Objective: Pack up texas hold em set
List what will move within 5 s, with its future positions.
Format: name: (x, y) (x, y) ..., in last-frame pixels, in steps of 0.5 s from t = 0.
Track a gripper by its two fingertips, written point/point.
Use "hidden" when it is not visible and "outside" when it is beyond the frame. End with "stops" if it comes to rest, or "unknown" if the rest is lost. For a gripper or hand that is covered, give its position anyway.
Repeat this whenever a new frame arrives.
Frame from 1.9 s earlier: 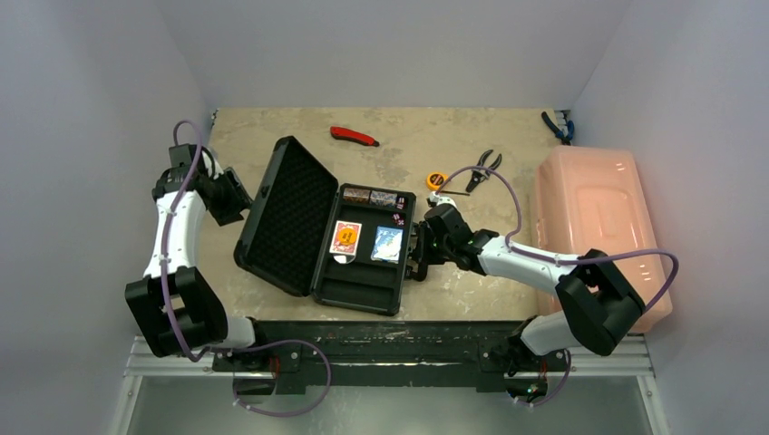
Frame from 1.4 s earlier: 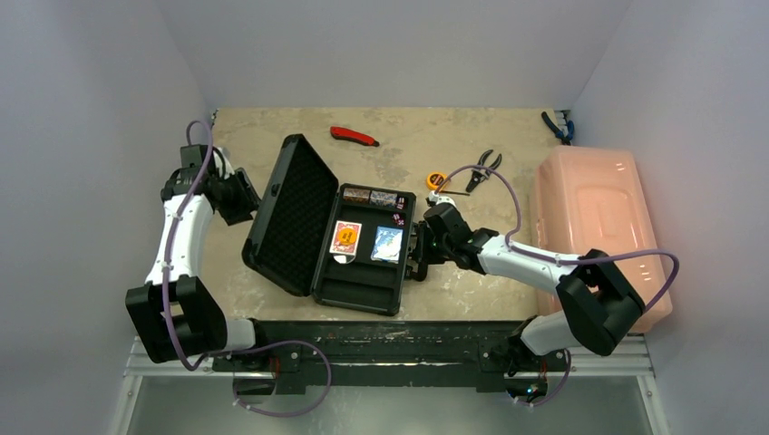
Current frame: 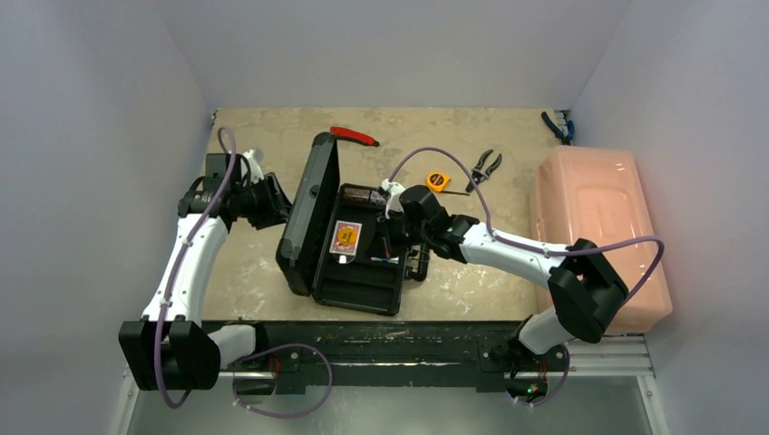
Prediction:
black poker case: (345, 233) (352, 235) (357, 237) (360, 240) (364, 245) (364, 245) (363, 245) (354, 239) stops
robot's left gripper: (288, 219)/(298, 214) (305, 223)/(315, 219) (316, 226)/(326, 222) (320, 226)/(330, 222) (326, 227)/(336, 224) (333, 230)/(348, 228) (325, 227)/(347, 226) (322, 229)/(343, 229) (299, 219)/(332, 218) (323, 222)/(342, 222) (346, 238)/(358, 239)
robot's right gripper: (367, 253)/(367, 253) (363, 255)/(363, 255) (368, 254)/(368, 254) (403, 252)/(403, 252) (422, 243)/(422, 243) (423, 256)/(427, 256) (412, 290)/(413, 290) (396, 289)/(396, 289) (390, 274)/(398, 273) (416, 266)/(432, 266) (439, 266)/(449, 269)

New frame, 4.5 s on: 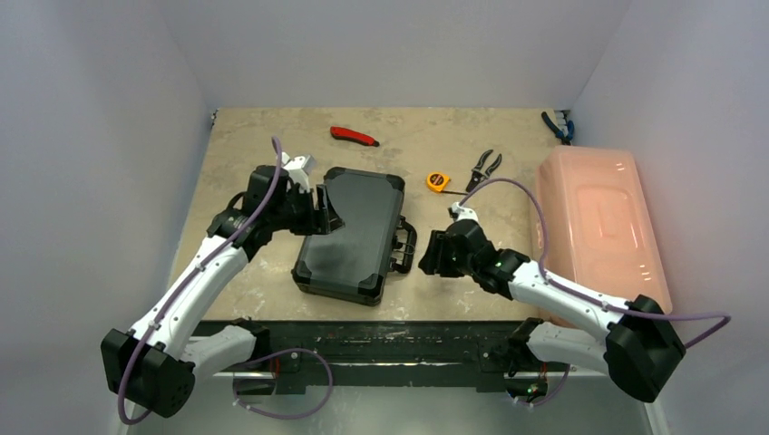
robot's left gripper: (325, 223)/(343, 223) (348, 239)/(359, 241) (360, 247)/(365, 248) (364, 249)/(365, 250) (369, 248)/(370, 248) stops
robot's right gripper: (420, 264)/(435, 265) (440, 266)/(450, 269) (441, 267)/(449, 270) (435, 266)/(442, 268) (422, 254)/(428, 255) (416, 249)/(421, 250) (415, 247)/(415, 247) (411, 242)/(411, 242) (404, 240)/(404, 240) stops

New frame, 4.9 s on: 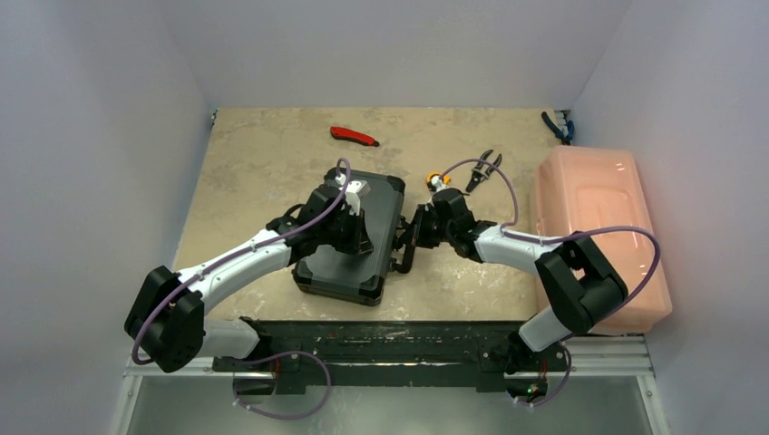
robot's left gripper: (372, 248)/(372, 248) (372, 247)/(372, 247) (375, 247)/(375, 247) (372, 252)/(372, 252) (362, 256)/(362, 256) (346, 247)/(353, 248) (325, 240)/(338, 244) (285, 233)/(316, 241) (255, 234)/(295, 240) stops
robot's right gripper: (400, 240)/(400, 240) (401, 246)/(401, 246) (400, 246)/(400, 246) (402, 245)/(402, 245) (400, 243)/(400, 243) (405, 244)/(405, 244) (410, 229)/(414, 229) (410, 213)/(434, 213) (424, 201)/(456, 200) (452, 196)/(483, 200) (459, 196)/(487, 204)

